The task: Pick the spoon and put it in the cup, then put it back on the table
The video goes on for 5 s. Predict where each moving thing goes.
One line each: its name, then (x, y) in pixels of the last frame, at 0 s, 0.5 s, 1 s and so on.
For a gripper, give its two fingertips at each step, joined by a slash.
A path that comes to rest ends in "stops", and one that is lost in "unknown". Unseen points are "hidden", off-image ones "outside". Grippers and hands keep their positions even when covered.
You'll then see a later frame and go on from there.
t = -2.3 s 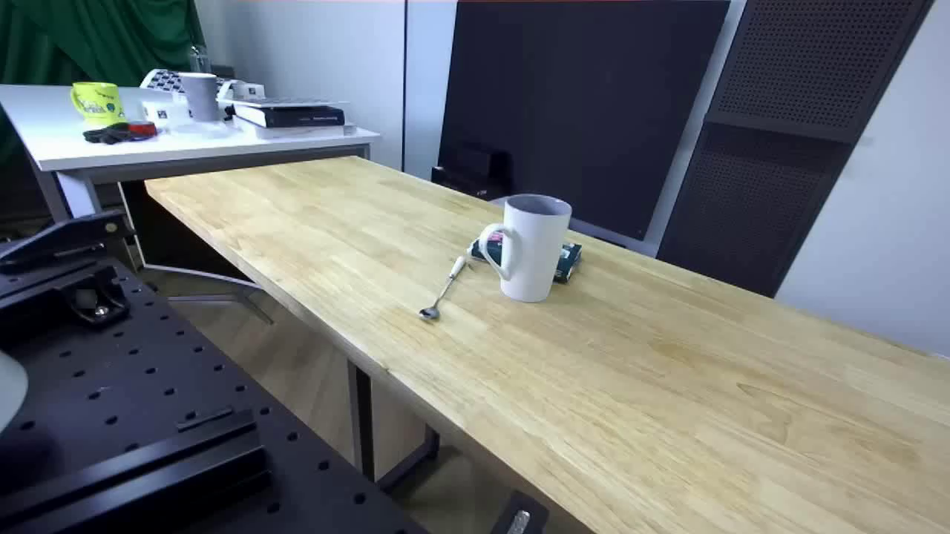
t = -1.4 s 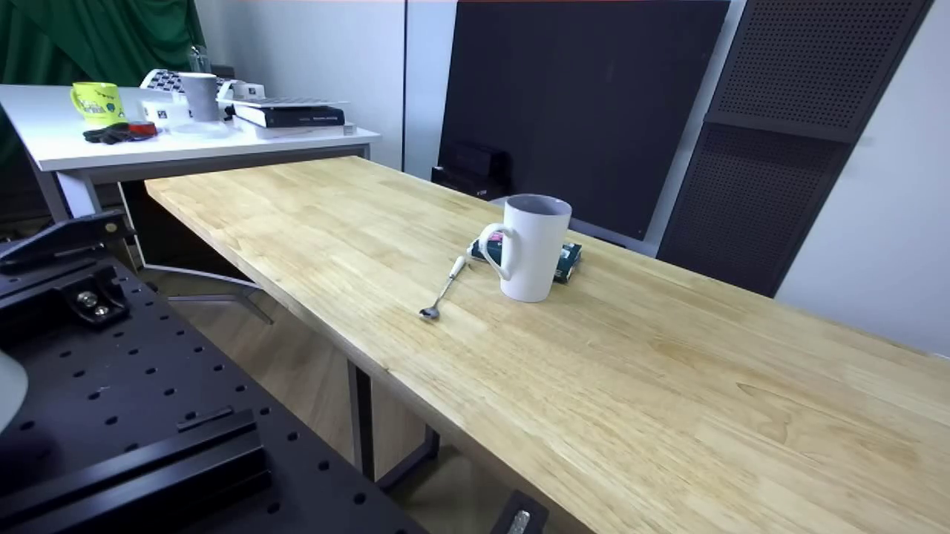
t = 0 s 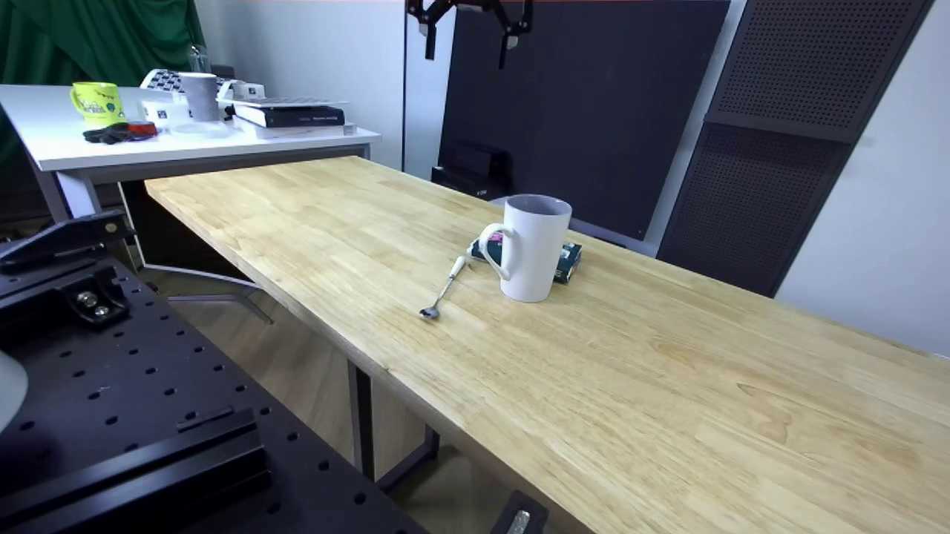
black two-finger gripper: (430, 58)/(502, 67) (433, 81)/(503, 90) (436, 104)/(505, 114) (436, 162)/(502, 172) (433, 184)/(498, 195) (430, 198)/(492, 209) (433, 205)/(494, 215) (437, 213)/(498, 221) (441, 229)/(502, 238) (439, 242)/(499, 251) (436, 248)/(496, 257)

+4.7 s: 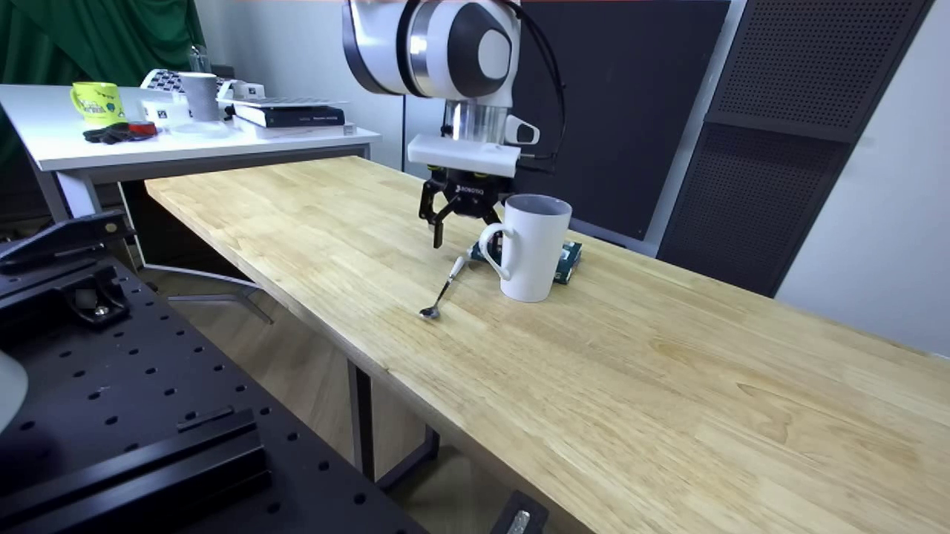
white-handled spoon: (448, 283) (448, 283) (448, 283) (448, 283) (450, 284) (455, 287) (457, 286) (454, 278) (459, 255) (459, 215) (508, 153)
black two-finger gripper: (436, 246)/(496, 255) (436, 249)/(496, 258) (435, 252)/(494, 260) (439, 256)/(491, 263) (453, 261)/(482, 266) (471, 266)/(479, 268) (474, 267)/(483, 268) (472, 260)/(481, 262) (473, 239)/(482, 240) (472, 200)/(481, 202) (517, 136)/(525, 137)

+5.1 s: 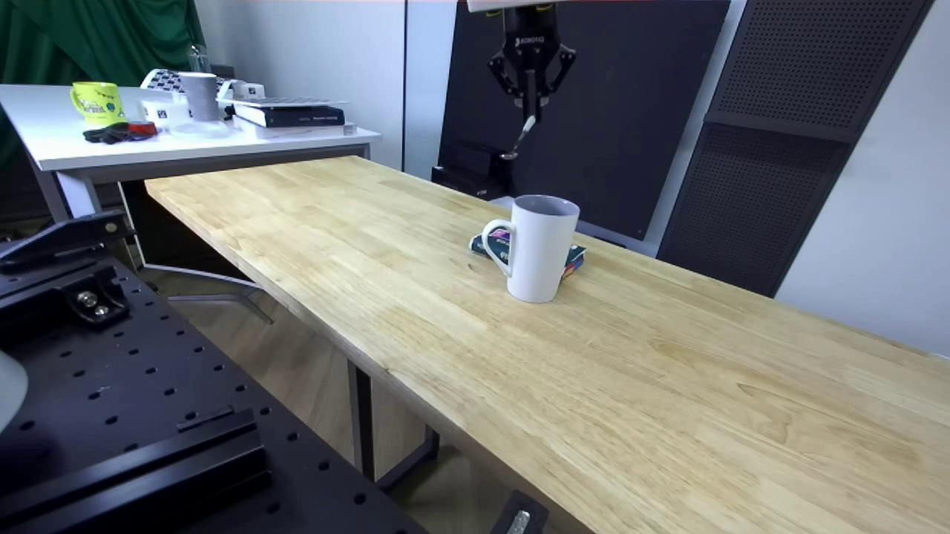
white-handled spoon: (521, 136) (559, 125) (590, 114) (573, 109) (555, 105) (545, 103) (548, 109) (556, 120) (561, 138) (560, 146) (554, 139)
black two-finger gripper: (528, 119)/(537, 120) (563, 96)/(572, 96) (591, 76)/(601, 75) (578, 69)/(588, 67) (565, 62)/(575, 60) (558, 58)/(569, 57) (563, 64)/(574, 63) (571, 76)/(583, 74) (575, 95)/(587, 93) (574, 105)/(586, 103) (569, 97)/(581, 96)

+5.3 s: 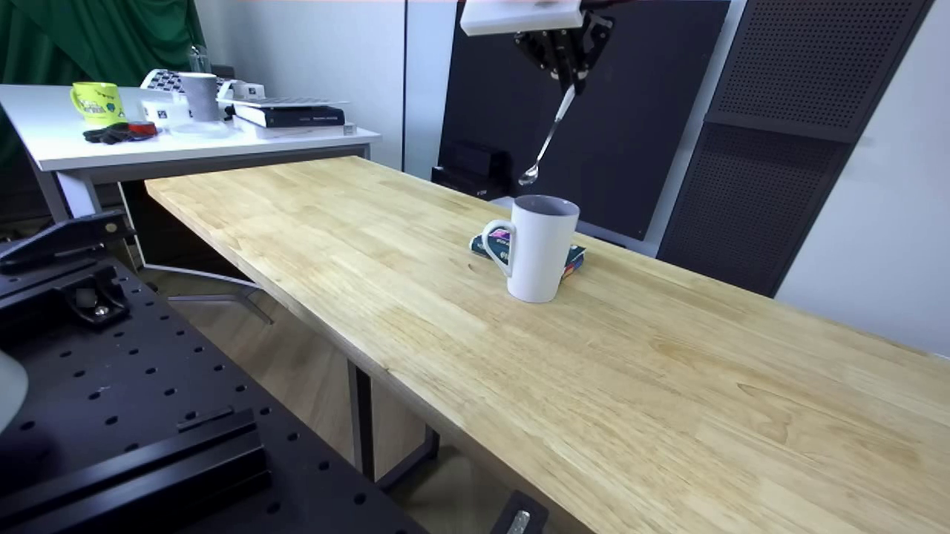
white-handled spoon: (551, 135) (563, 139) (567, 153) (565, 171) (561, 184) (557, 195) (555, 205) (554, 215) (554, 224) stops
black two-finger gripper: (567, 93)/(579, 92) (579, 96)/(591, 96) (580, 110)/(592, 110) (580, 129)/(592, 129) (576, 142)/(588, 142) (570, 152)/(582, 152) (561, 152)/(588, 151) (551, 146)/(599, 145) (540, 139)/(610, 138) (546, 125)/(621, 125) (541, 102)/(614, 113)

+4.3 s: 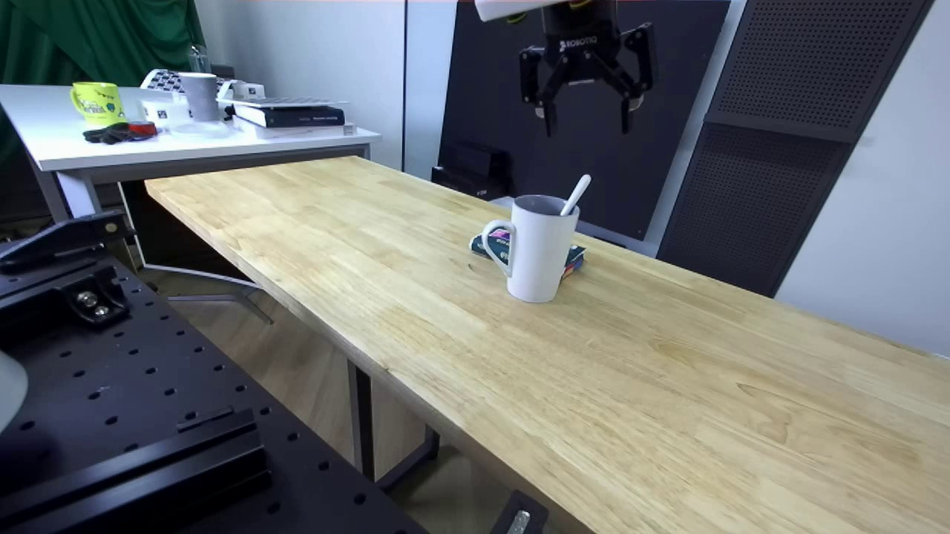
black two-finger gripper: (551, 135)/(625, 132) (539, 106)/(614, 112) (545, 95)/(613, 117) (556, 106)/(615, 139) (569, 124)/(626, 159) (568, 143)/(622, 179) (561, 155)/(615, 190) (556, 160)/(609, 195) (553, 168)/(599, 200) (558, 179)/(587, 198) (572, 178)/(581, 184)

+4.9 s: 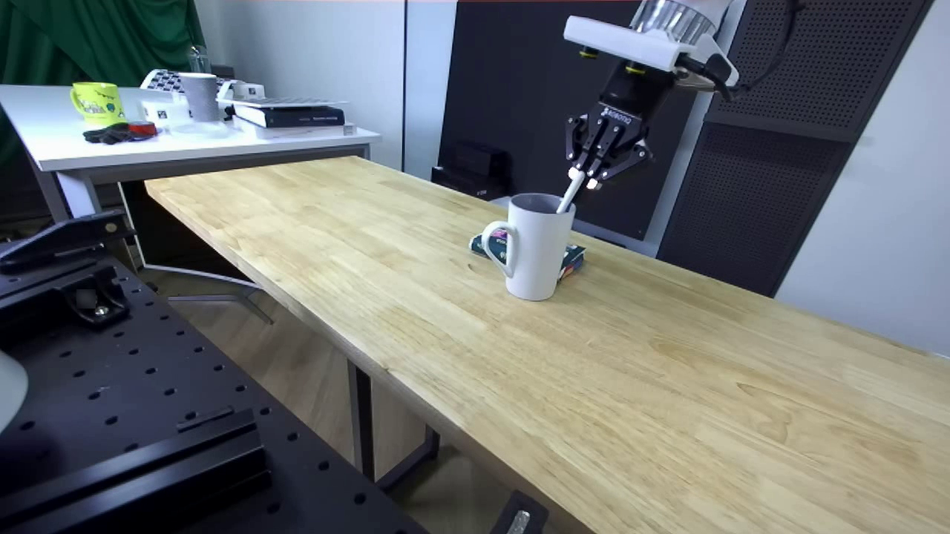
black two-finger gripper: (573, 178)/(582, 184) (567, 178)/(576, 183) (557, 168)/(587, 182) (547, 158)/(599, 182) (546, 158)/(602, 184) (547, 161)/(603, 187) (549, 164)/(604, 190) (552, 178)/(584, 191) (554, 183)/(581, 193) stops

